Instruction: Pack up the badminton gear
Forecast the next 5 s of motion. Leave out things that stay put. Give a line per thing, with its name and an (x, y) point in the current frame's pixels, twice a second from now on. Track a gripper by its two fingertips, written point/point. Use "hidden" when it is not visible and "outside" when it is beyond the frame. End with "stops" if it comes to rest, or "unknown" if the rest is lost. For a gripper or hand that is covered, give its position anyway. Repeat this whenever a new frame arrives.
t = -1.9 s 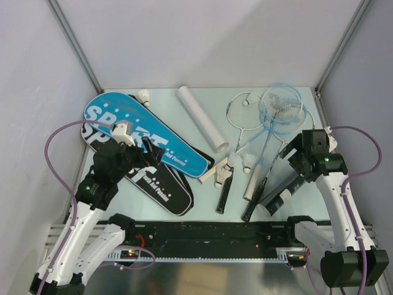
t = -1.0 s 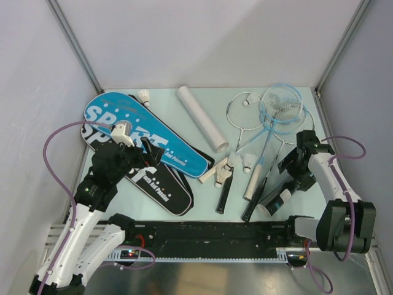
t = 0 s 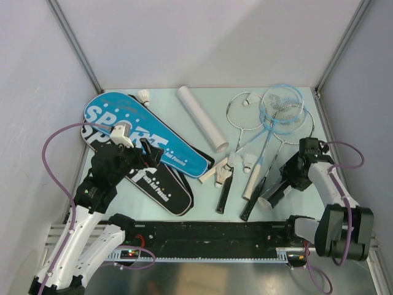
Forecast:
black shuttlecock tube: (295, 174) (258, 150) (222, 127) (213, 141) (212, 146) (214, 148) (216, 149) (218, 151) (216, 151) (214, 152) (210, 152)
clear plastic tube lid: (265, 203) (226, 146) (188, 88) (165, 128) (163, 143) (164, 147) (168, 147) (169, 148) (167, 149) (163, 149) (160, 151)
robot's left gripper: (143, 149)/(162, 149) (148, 146)/(166, 147) (142, 118)/(161, 122) (143, 119)/(158, 130) (161, 137)/(168, 142) (169, 146)/(174, 148) (173, 147)/(176, 148) (176, 148)/(176, 148) (172, 148)/(172, 148) (169, 147)/(169, 147) (166, 150)/(166, 150)
robot's right gripper: (283, 175)/(294, 186) (267, 152)/(282, 157) (225, 145)/(237, 132) (222, 156)/(229, 139) (219, 156)/(226, 139) (222, 155)/(228, 140) (224, 158)/(230, 143) (227, 159)/(233, 144) (225, 158)/(231, 143) (224, 156)/(230, 141) (217, 160)/(222, 145)

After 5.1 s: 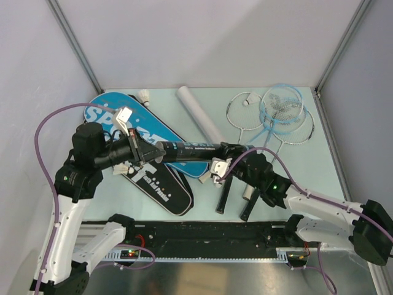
black shuttlecock tube: (208, 152) (212, 146) (222, 138) (222, 142) (220, 147) (220, 146) (219, 146) (221, 146) (216, 151) (212, 153) (210, 156)
clear plastic tube lid: (158, 152) (161, 143) (172, 128) (171, 132) (167, 140) (167, 137) (165, 136) (171, 131) (165, 134) (162, 134) (159, 135)
robot's left gripper: (166, 151)/(166, 151) (165, 141)/(165, 141) (160, 133)/(160, 133) (156, 135)/(167, 138) (170, 142)/(176, 145) (168, 138)/(168, 138) (164, 138)/(164, 138) (152, 130)/(156, 131) (149, 134)/(163, 137) (152, 139)/(165, 145) (147, 143)/(159, 161)
robot's right gripper: (215, 159)/(220, 144) (221, 153)/(227, 138) (233, 146)/(241, 132) (229, 153)/(236, 138) (227, 157)/(234, 142) (228, 156)/(235, 140) (226, 156)/(232, 140) (234, 154)/(242, 139) (224, 162)/(231, 146) (220, 164)/(227, 147) (221, 172)/(227, 154)

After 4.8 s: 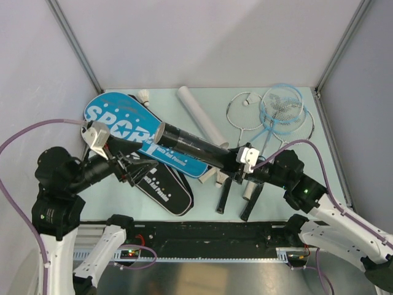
black shuttlecock tube: (209, 154) (211, 160) (212, 165) (216, 165) (221, 165) (219, 161) (211, 152) (194, 150) (181, 149) stops
clear plastic tube lid: (159, 133) (160, 139) (161, 144) (164, 144) (168, 143) (167, 138) (159, 127) (143, 121) (131, 119) (138, 120) (149, 119)
robot's left gripper: (144, 143)/(158, 159) (155, 141)/(163, 156) (165, 149)/(165, 149) (162, 144)/(162, 144) (153, 134)/(153, 134) (156, 135)/(165, 145) (141, 133)/(157, 138) (158, 133)/(169, 130) (155, 127)/(162, 124) (158, 130)/(165, 128) (159, 131)/(168, 132)
robot's right gripper: (220, 169)/(227, 151) (220, 177)/(225, 158) (221, 180)/(225, 162) (224, 177)/(228, 159) (229, 179)/(234, 162) (228, 178)/(233, 161) (219, 166)/(227, 149) (197, 164)/(205, 147) (186, 166)/(194, 150) (173, 169)/(182, 148) (181, 162)/(187, 146)

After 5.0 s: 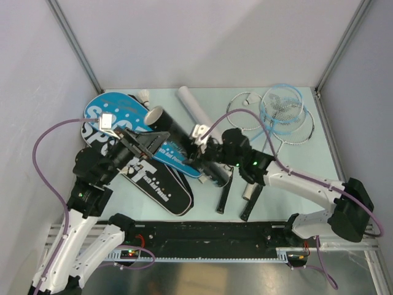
black shuttlecock tube: (187, 147) (225, 132) (227, 149) (221, 159) (217, 165) (218, 169) (221, 173) (222, 164) (221, 167) (222, 153) (235, 139)
clear plastic tube lid: (154, 116) (196, 104) (195, 123) (187, 133) (179, 141) (179, 146) (179, 149) (175, 142) (162, 133) (140, 118) (145, 129)
robot's left gripper: (158, 132)/(168, 132) (147, 128)/(160, 137) (155, 138)/(166, 152) (160, 136)/(168, 155) (177, 139)/(180, 154) (180, 151)/(182, 157) (184, 157)/(184, 157) (174, 147)/(174, 147) (162, 138)/(162, 138) (147, 120)/(147, 120) (150, 121)/(150, 121)
robot's right gripper: (183, 160)/(189, 144) (219, 145)/(226, 127) (222, 165)/(225, 146) (218, 176)/(218, 158) (214, 182)/(214, 165) (215, 185)/(214, 168) (217, 189)/(216, 173) (218, 180)/(219, 164) (220, 183)/(218, 167) (217, 170)/(220, 155) (224, 150)/(234, 136)

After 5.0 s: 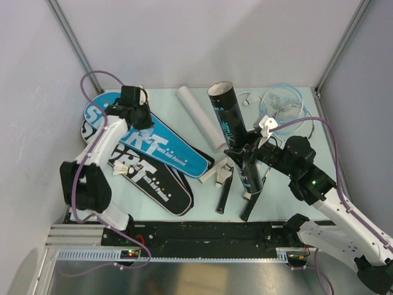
black shuttlecock tube: (236, 138) (235, 141) (235, 144) (235, 145) (235, 146) (230, 148) (227, 145) (230, 137) stops
clear plastic tube lid: (146, 130) (156, 145) stops
white feather shuttlecock: (123, 168) (123, 168) (123, 168) (123, 168) (124, 169) (123, 168) (123, 150) (151, 119) (171, 129) (181, 133) (179, 127)
robot's left gripper: (152, 126)/(152, 126) (153, 140)/(160, 139) (113, 148)/(125, 141) (113, 164)/(125, 156) (115, 168)/(125, 161) (122, 162)/(122, 162) (122, 147)/(122, 147) (144, 114)/(144, 114) (164, 125)/(164, 125) (178, 128)/(178, 128) (167, 119)/(167, 119)
robot's right gripper: (225, 149)/(236, 136) (224, 152)/(235, 139) (223, 156)/(234, 143) (223, 157)/(234, 143) (224, 158)/(235, 144) (219, 159)/(230, 146) (219, 157)/(227, 141) (230, 144)/(238, 129) (236, 141)/(243, 126) (232, 144)/(238, 129) (232, 145)/(238, 129)

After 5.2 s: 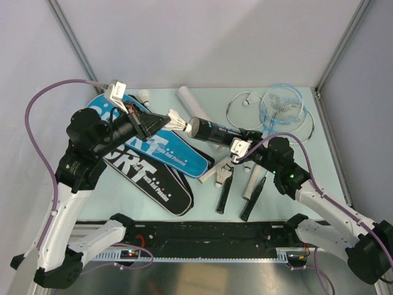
black shuttlecock tube: (230, 137) (228, 140) (226, 141) (226, 142) (235, 140) (254, 138) (275, 137) (282, 140) (283, 141) (278, 141) (271, 141)
white feather shuttlecock: (177, 123) (193, 129) hidden hidden hidden hidden (286, 98) (286, 101) (285, 101) (277, 101) (268, 100)
white feather shuttlecock: (222, 176) (222, 176) (222, 176) (222, 176) (222, 176) (222, 176) (222, 176) (222, 176) (221, 177) (221, 164) (222, 146)
robot's left gripper: (170, 117)/(170, 117) (188, 125)/(188, 125) (198, 129)/(198, 129) (193, 127)/(200, 129) (178, 122)/(188, 130) (187, 127)/(199, 138) (215, 144)/(223, 152) (231, 162)/(236, 168) (227, 169)/(232, 175) (226, 174)/(226, 174) (227, 136)/(227, 136)
robot's right gripper: (231, 145)/(238, 129) (227, 147)/(234, 132) (224, 150)/(231, 134) (223, 150)/(231, 135) (228, 149)/(238, 135) (245, 142)/(260, 133) (261, 143)/(278, 133) (264, 147)/(281, 136) (265, 149)/(282, 138) (263, 149)/(280, 138) (255, 150)/(271, 139)

